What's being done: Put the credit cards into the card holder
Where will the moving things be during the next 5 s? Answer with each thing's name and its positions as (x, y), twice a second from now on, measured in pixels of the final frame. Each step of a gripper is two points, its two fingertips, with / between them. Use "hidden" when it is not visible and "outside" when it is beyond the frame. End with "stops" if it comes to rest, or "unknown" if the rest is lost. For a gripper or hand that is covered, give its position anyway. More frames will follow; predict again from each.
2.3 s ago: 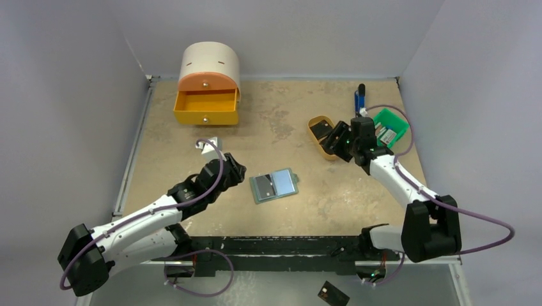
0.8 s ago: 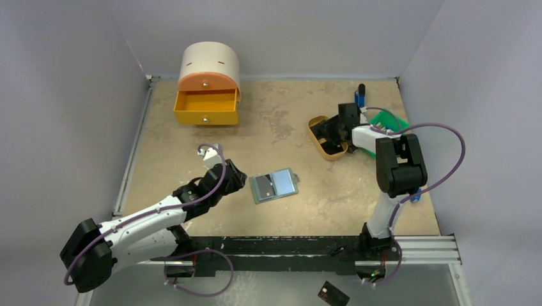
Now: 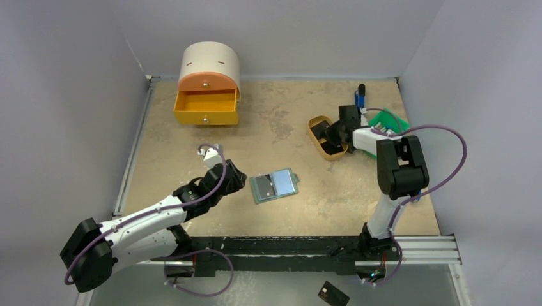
black credit card: (323, 131) (323, 131) (323, 131) (323, 131) (323, 131) (323, 131) (323, 129) (328, 113) (296, 127) (294, 168) (297, 185)
robot's left gripper: (240, 177)/(245, 175) (241, 177)/(245, 175) (241, 177)/(246, 175) (241, 178)/(245, 177) (241, 178)/(246, 176) (242, 178)/(246, 176) (242, 178)/(246, 176) (240, 178)/(245, 176) (246, 177)/(255, 175) (248, 185)/(255, 183) (248, 186)/(254, 184)
robot's right gripper: (323, 133)/(325, 136) (322, 132)/(327, 140) (324, 134)/(325, 137) (325, 135)/(326, 137) (326, 135)/(327, 136) (326, 135)/(327, 135) (327, 129)/(327, 129) (330, 116)/(330, 116) (301, 123)/(301, 123) (296, 173)/(296, 173) (300, 182)/(300, 182)

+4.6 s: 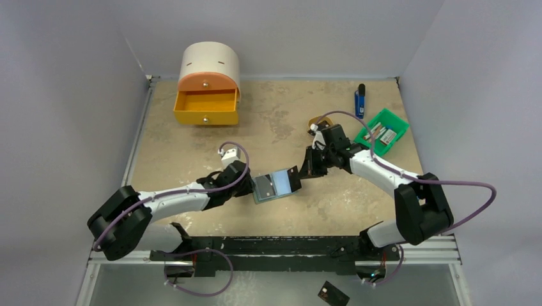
robot's left gripper: (247, 186)/(254, 184) (250, 184)/(256, 183) (250, 181)/(255, 180) (248, 169)/(254, 168) (262, 173)/(268, 172) (265, 174)/(270, 173) (265, 175)/(270, 174) (264, 176)/(269, 174) (264, 173)/(273, 171) (267, 175)/(275, 172) (270, 178)/(271, 178)
robot's right gripper: (298, 177)/(298, 177) (301, 185)/(301, 185) (296, 188)/(296, 188) (298, 176)/(298, 176) (302, 180)/(302, 180) (302, 186)/(302, 186) (297, 184)/(297, 184) (295, 182)/(295, 182) (291, 182)/(291, 182) (286, 184)/(286, 184) (286, 184)/(286, 184)

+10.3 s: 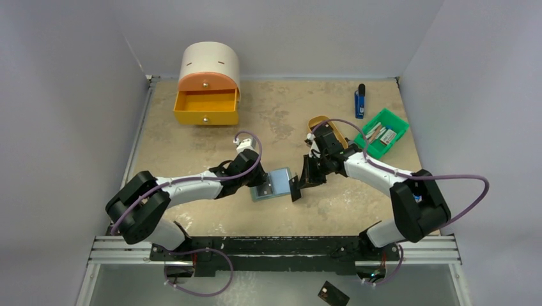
black credit card: (295, 188) (292, 189) (289, 189) (285, 189) (284, 190) (287, 189) (283, 174) (276, 175) (277, 181) stops
robot's left gripper: (267, 177)/(267, 177) (267, 178)/(269, 178) (268, 179)/(270, 178) (264, 177)/(270, 175) (262, 173)/(270, 171) (260, 170)/(264, 169) (258, 170)/(260, 169) (243, 181)/(244, 180) (246, 182)/(247, 181) stops
robot's right gripper: (298, 187)/(298, 187) (296, 187)/(296, 187) (292, 188)/(292, 188) (289, 188)/(289, 188) (285, 186)/(285, 186) (289, 188)/(289, 188) (290, 168)/(290, 168) (279, 173)/(279, 173) (281, 179)/(281, 179) (279, 180)/(279, 180) (280, 183)/(280, 183)

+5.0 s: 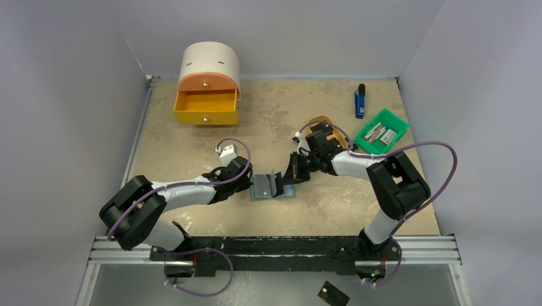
robot's left gripper: (248, 181)/(249, 180) (248, 181)/(249, 180) (243, 177)/(244, 177) (264, 176)/(265, 175) (261, 181)/(262, 181) stops

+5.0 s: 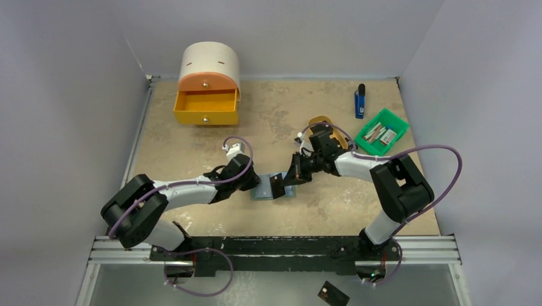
robot's left gripper: (258, 180)/(259, 179) (258, 180)/(259, 179) (258, 180)/(259, 179) (258, 180)/(259, 179) (258, 180)/(258, 179) (257, 180)/(258, 179) (256, 180)/(257, 180) (250, 181)/(251, 181) (242, 185)/(243, 185) (246, 183)/(247, 183) (247, 183)/(247, 183)

